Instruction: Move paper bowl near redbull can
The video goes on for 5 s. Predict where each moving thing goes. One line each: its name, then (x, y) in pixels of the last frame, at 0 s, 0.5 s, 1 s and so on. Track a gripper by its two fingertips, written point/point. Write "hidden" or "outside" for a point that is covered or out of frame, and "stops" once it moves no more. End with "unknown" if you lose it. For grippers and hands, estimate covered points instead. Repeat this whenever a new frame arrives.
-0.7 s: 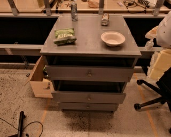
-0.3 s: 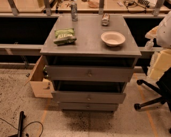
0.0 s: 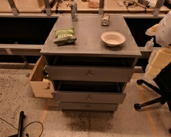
white paper bowl: (113, 39) (113, 39) (113, 39) (113, 39) (113, 39) (113, 39) (113, 38) (112, 38) (110, 37) stops
robot gripper with yellow fingers: (146, 33)/(146, 76) (150, 23)/(146, 66) (146, 10)/(141, 55) (143, 8)/(139, 51) (141, 7)/(137, 50) (137, 9)/(131, 50) (131, 16)/(126, 48) (124, 25)/(121, 44) (120, 29)/(119, 44) (120, 30)/(119, 44) (121, 25)/(119, 45)

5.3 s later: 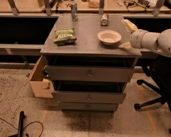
white paper bowl: (109, 37) (109, 37) (109, 37) (108, 35) (104, 30) (104, 27) (108, 20) (114, 18) (118, 20) (118, 22) (118, 25)
robot gripper with yellow fingers: (122, 21)/(119, 47) (123, 20)/(119, 47) (119, 23)/(117, 45) (114, 29)/(115, 42) (112, 33)/(112, 36) (112, 30)/(111, 33) (114, 25)/(114, 28) (119, 23)/(119, 25) (122, 24)/(122, 26) (125, 16)/(125, 31) (127, 8)/(127, 36)

